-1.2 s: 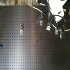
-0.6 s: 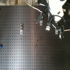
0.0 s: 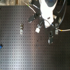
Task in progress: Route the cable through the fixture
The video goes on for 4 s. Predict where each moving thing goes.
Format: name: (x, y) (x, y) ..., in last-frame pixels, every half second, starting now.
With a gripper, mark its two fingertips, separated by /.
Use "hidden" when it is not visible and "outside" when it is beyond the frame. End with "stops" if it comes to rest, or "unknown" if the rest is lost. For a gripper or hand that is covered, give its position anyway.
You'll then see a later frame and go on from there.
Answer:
white cable with colored markers: (45, 19) (44, 18) (44, 17) (45, 16) (44, 18) (43, 19) (42, 19) (43, 19) (43, 19)
robot's right gripper: (43, 16)/(43, 15) (41, 19)/(41, 18) (41, 18)/(41, 18) (40, 19)/(40, 18) (38, 18)/(38, 18) (36, 18)/(37, 18) (36, 18)/(36, 18) (35, 19)/(36, 19) (36, 22)/(36, 21)

